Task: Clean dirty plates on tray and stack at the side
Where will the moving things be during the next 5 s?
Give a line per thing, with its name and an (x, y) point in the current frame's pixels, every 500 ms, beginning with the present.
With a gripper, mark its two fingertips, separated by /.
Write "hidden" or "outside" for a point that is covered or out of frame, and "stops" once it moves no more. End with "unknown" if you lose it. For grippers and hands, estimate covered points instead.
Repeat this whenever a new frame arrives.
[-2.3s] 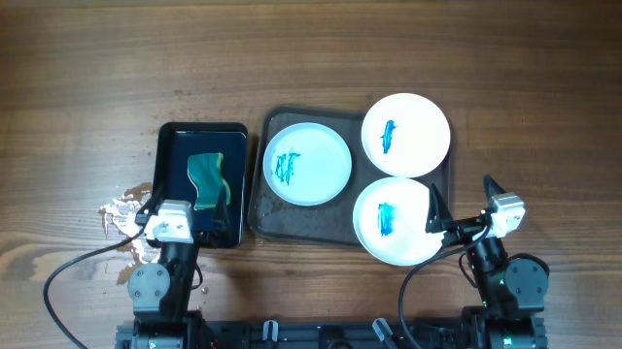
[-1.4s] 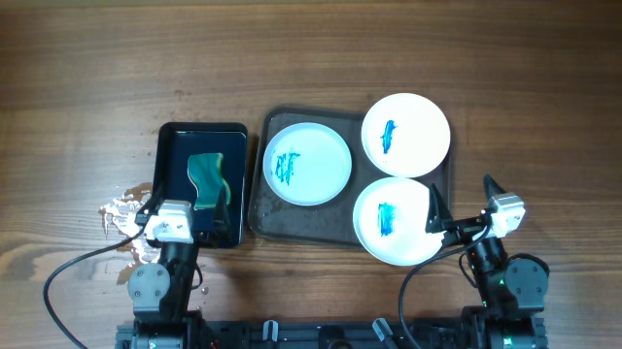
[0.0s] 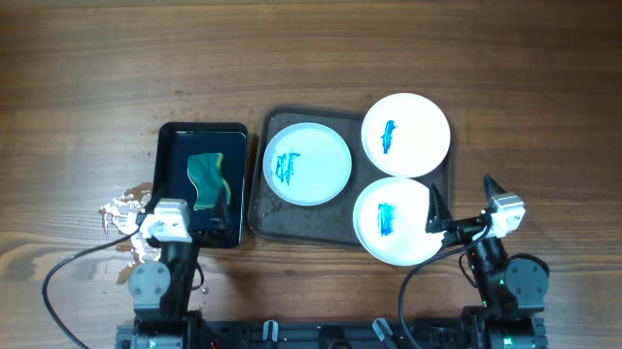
green and yellow sponge: (208, 180) (208, 180) (208, 180) (208, 180) (208, 180) (208, 180) (209, 181) (210, 181) (212, 181) (211, 176) (203, 164)
robot's left gripper: (168, 185)/(220, 187) (182, 186)/(230, 181) (205, 191)/(248, 180) (213, 187)/(255, 177) (199, 186)/(240, 171) (179, 189)/(215, 173) (192, 179)/(216, 167) (199, 182)/(217, 174) (211, 179)/(211, 179) (198, 174)/(198, 174) (195, 160)/(195, 160)
robot's right gripper: (432, 185)/(482, 176) (432, 185)/(482, 177) (432, 185)/(482, 177) (425, 188)/(471, 178) (381, 170)/(411, 162) (345, 153)/(386, 152) (344, 155)/(386, 156) (338, 167)/(380, 166) stops

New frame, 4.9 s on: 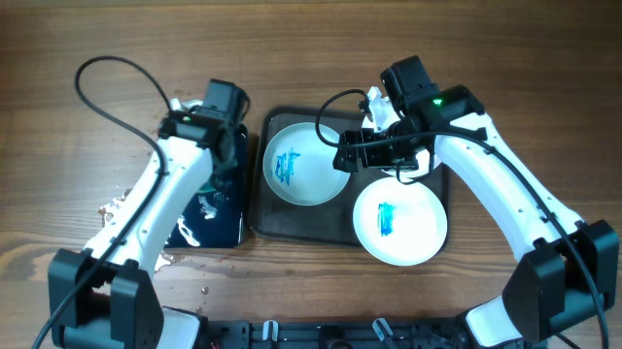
green and yellow sponge: (210, 171) (177, 136) hidden hidden hidden (236, 163) (259, 161) (298, 175) (285, 183) (279, 186) (294, 183)
light blue plate: (307, 164) (307, 164) (307, 164) (307, 164) (307, 164) (307, 164) (305, 163) (305, 171) (300, 179) stops
robot's left gripper: (195, 162)/(195, 162) (189, 158)/(189, 158) (188, 158)/(188, 157) (188, 158)/(188, 158) (197, 160)/(197, 160) (232, 157)/(232, 157) (245, 156)/(245, 156) (300, 172)/(300, 172) (298, 178)/(298, 178) (261, 183)/(261, 183) (335, 189)/(335, 189)
robot's right gripper: (336, 165)/(377, 165) (336, 165)/(377, 165) (336, 166)/(377, 165) (336, 165)/(377, 165) (336, 165)/(377, 165) (334, 161)/(366, 164) (342, 170)/(342, 170) (345, 178)/(345, 178) (345, 182)/(345, 182) (338, 187)/(339, 187) (345, 187)/(345, 187)

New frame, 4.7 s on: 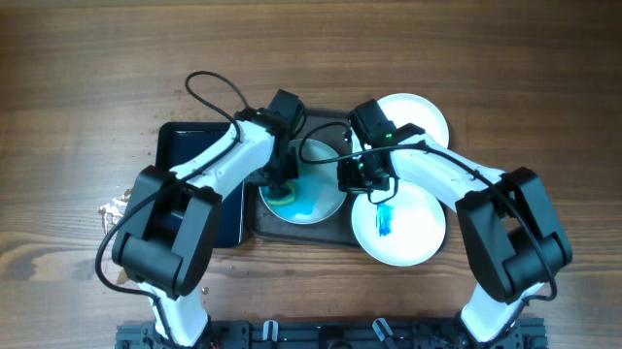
green and yellow sponge: (281, 185) (306, 181) (308, 176) (318, 187) (328, 197) (306, 204) (274, 200) (282, 182) (287, 166) (237, 177) (214, 195)
light blue plate: (303, 181) (302, 183) (302, 186) (306, 191) (310, 196) (299, 197) (298, 194) (306, 181) (307, 186) stops
robot's left gripper: (281, 181)/(281, 181) (338, 188)/(338, 188) (279, 171)/(279, 171) (268, 194)/(268, 194) (338, 196)/(338, 196) (304, 202)/(305, 202) (258, 196)/(258, 196) (277, 172)/(277, 172) (278, 156)/(278, 156) (197, 155)/(198, 155) (192, 193)/(226, 175)

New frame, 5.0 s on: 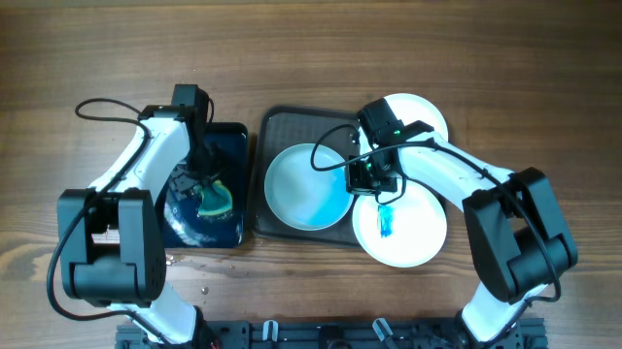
light blue plate: (308, 186) (313, 180) (297, 177) (246, 165) (218, 143) (205, 131) (205, 132) (198, 137) (236, 126) (414, 113) (523, 108)
robot's left gripper: (193, 193)/(225, 175) (153, 175)/(197, 145) (116, 187)/(153, 147) (104, 195)/(138, 153) (97, 208)/(125, 163) (93, 213)/(119, 167) (93, 213)/(120, 167) (95, 212)/(121, 166) (96, 213)/(122, 167) (110, 205)/(139, 162) (128, 196)/(161, 157)
robot's right gripper: (352, 190)/(352, 190) (356, 189)/(357, 189) (349, 167)/(350, 167) (287, 135)/(287, 135) (245, 123)/(245, 123) (237, 111)/(237, 110) (200, 105)/(200, 105) (182, 113)/(182, 113) (258, 105)/(258, 105) (480, 62)/(481, 62) (577, 153)/(585, 163)

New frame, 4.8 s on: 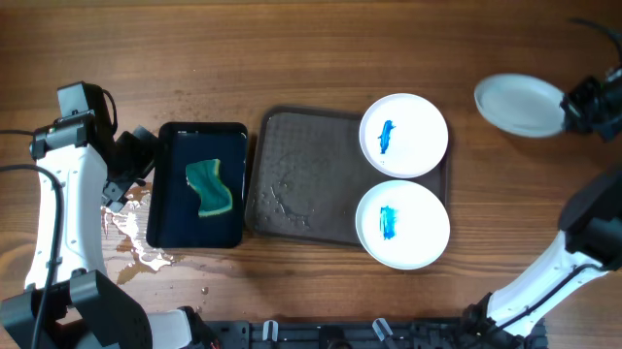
green and yellow sponge: (209, 187) (209, 187) (209, 187) (209, 187) (209, 187) (212, 191) (214, 194) (198, 173) (172, 138) (184, 147) (206, 168)
light blue plate: (521, 105) (526, 114) (531, 123) stops
white plate with blue smear: (404, 135) (404, 135) (404, 135) (365, 148) (330, 160) stops
robot's left gripper: (128, 196)/(161, 156) (128, 196)/(161, 157) (128, 197)/(161, 157) (128, 197)/(161, 158) (160, 189)/(193, 160) (196, 200)/(224, 181) (200, 205)/(228, 186) (208, 184)/(208, 184) (182, 150)/(182, 150) (169, 143)/(169, 143) (185, 147)/(185, 147)
robot's right gripper: (567, 128)/(567, 128) (549, 135)/(560, 148) (447, 130)/(468, 138) (431, 144)/(432, 144) (372, 155)/(372, 155) stops

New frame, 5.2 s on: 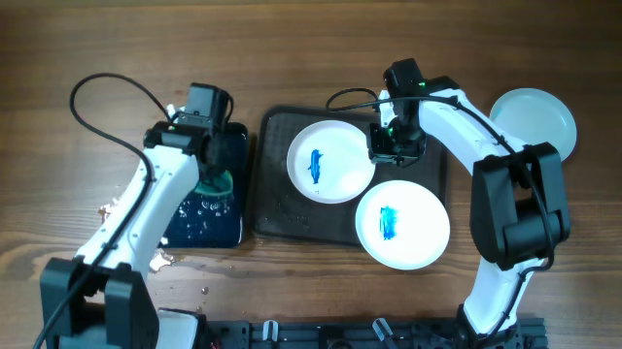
green and yellow sponge: (215, 176) (264, 173) (313, 169) (315, 173) (306, 179) (315, 181) (316, 181) (317, 181) (301, 185) (305, 185) (319, 179)
white plate with blue smear: (331, 162) (328, 163) (325, 164) (317, 165) (307, 166) (317, 169) (318, 169) (319, 169) (312, 172) (310, 172) (315, 170)
robot's left gripper: (209, 163)/(209, 162) (224, 164)/(224, 164) (316, 166)/(316, 166) (290, 174)/(290, 174) (307, 168)/(307, 168) (316, 171)/(316, 171) (317, 172)/(317, 172) (318, 173)/(319, 173) (287, 182)/(287, 182) (321, 177)/(321, 177) (288, 178)/(288, 178)
robot's right gripper: (374, 160)/(374, 160) (374, 161)/(374, 161) (367, 162)/(367, 162) (365, 165)/(366, 165) (334, 156)/(348, 158) (328, 155)/(343, 158) (353, 149)/(367, 150) (356, 161)/(357, 161) (347, 168)/(347, 168) (355, 166)/(356, 166) (355, 167)/(356, 167)

